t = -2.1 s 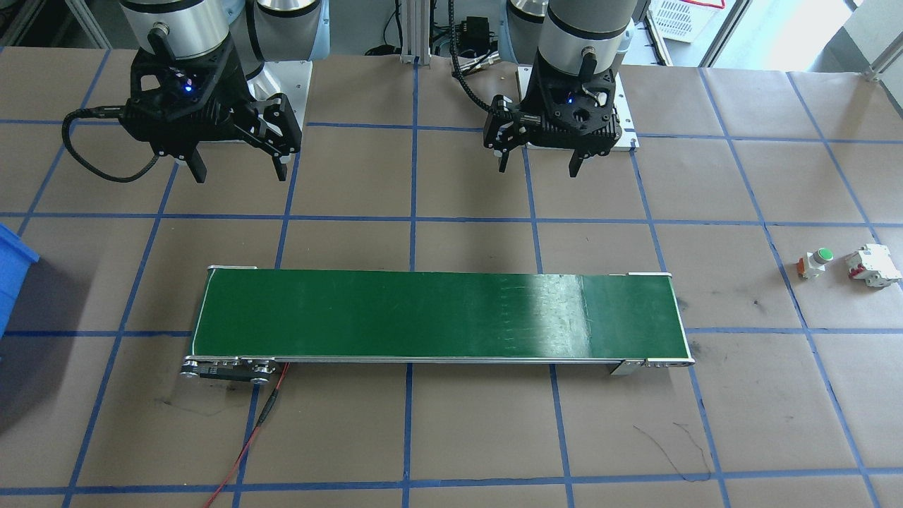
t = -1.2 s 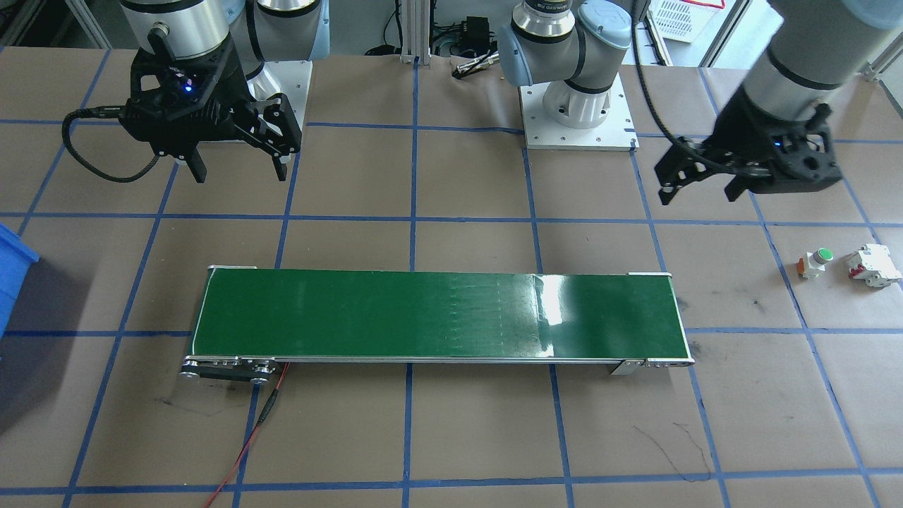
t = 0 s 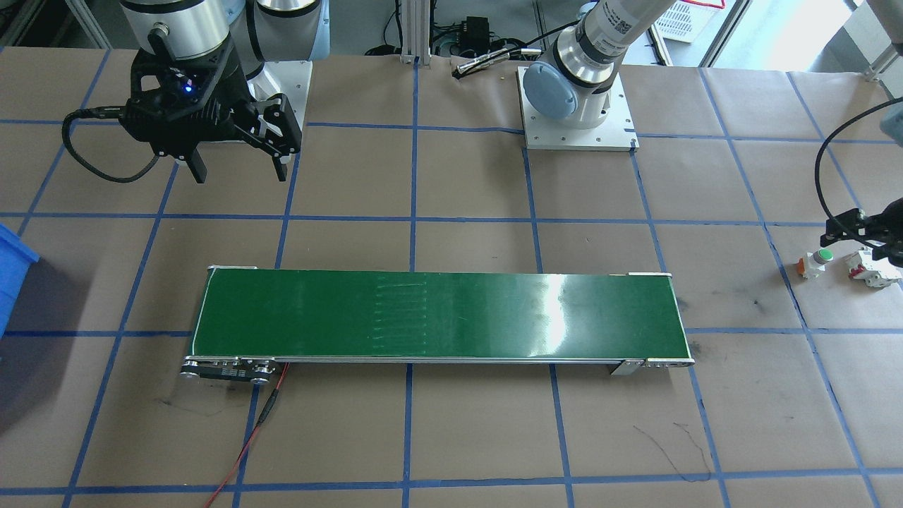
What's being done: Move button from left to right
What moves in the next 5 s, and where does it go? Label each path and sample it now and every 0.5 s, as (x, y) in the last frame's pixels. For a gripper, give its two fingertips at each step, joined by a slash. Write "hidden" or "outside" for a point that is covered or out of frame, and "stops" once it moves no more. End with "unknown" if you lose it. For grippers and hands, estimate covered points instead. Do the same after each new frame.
green push button with white base: (814, 262) (814, 262) (814, 262) (811, 263) (808, 263) (790, 252) (771, 241) (746, 252) (714, 281) (682, 311) (663, 317)
right gripper: (824, 246)/(880, 258) (807, 253)/(856, 267) (790, 261)/(833, 275) (794, 262)/(835, 274) (798, 262)/(837, 272) (779, 251)/(819, 258) (759, 239)/(801, 245) (734, 250)/(774, 256) (703, 278)/(741, 287) (673, 305)/(707, 318) (657, 298)/(698, 310)

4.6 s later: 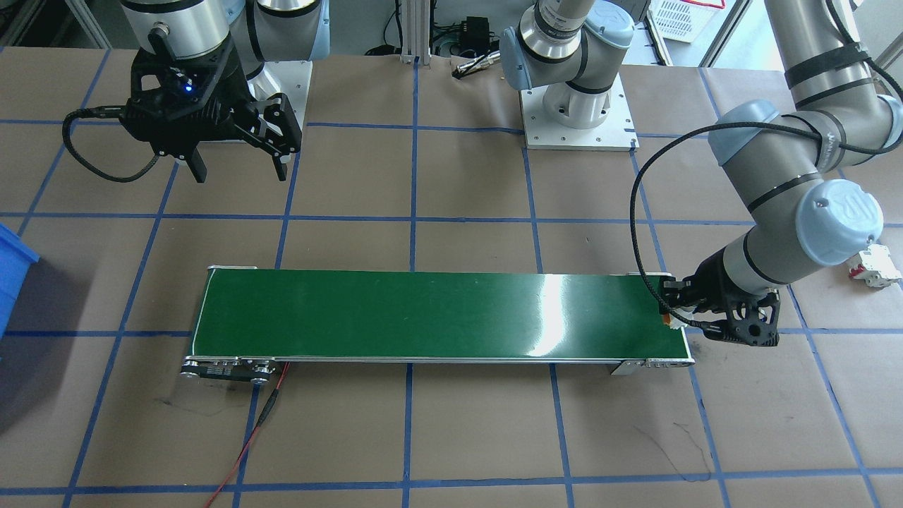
green push button with white base: (676, 316) (660, 318) (644, 319) (623, 320) (588, 320) (553, 320) (518, 320) (483, 319) (447, 319) (410, 320) (373, 320)
left gripper: (200, 182)/(282, 179) (201, 183)/(283, 180) (201, 184)/(283, 181) (202, 193)/(284, 190) (204, 222)/(285, 219) (206, 251)/(286, 248) (224, 279)/(303, 274) (247, 307)/(323, 299) (268, 327)/(341, 317) (285, 330)/(353, 322) (302, 334)/(365, 326)
right gripper: (667, 310)/(701, 323) (655, 295)/(698, 308) (643, 279)/(694, 292) (633, 262)/(691, 273) (629, 238)/(691, 245) (626, 214)/(690, 216) (627, 212)/(693, 213) (630, 215)/(696, 216) (632, 218)/(698, 219) stops

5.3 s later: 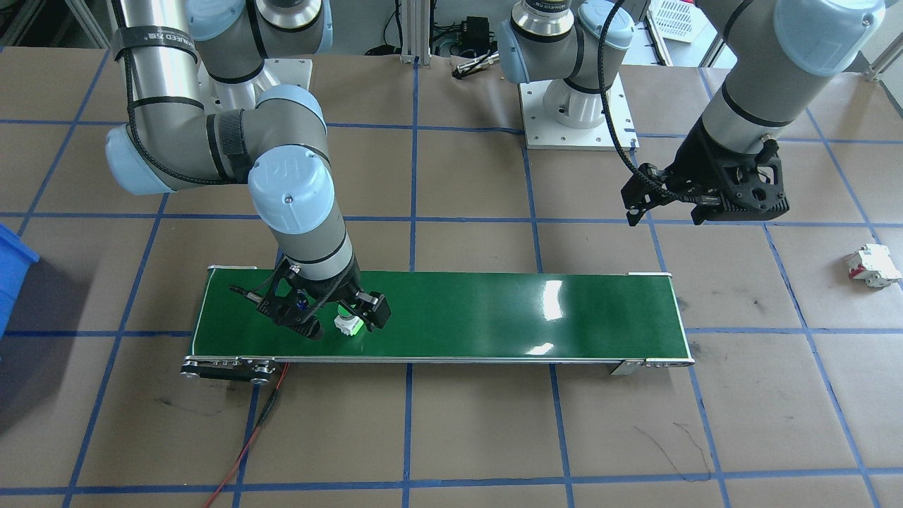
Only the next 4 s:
green push button with white base: (348, 320) (274, 325) (199, 329) hidden hidden hidden hidden hidden hidden
left gripper: (313, 336)/(372, 329) (232, 344)/(293, 333) (152, 352)/(213, 337) outside outside outside outside outside outside

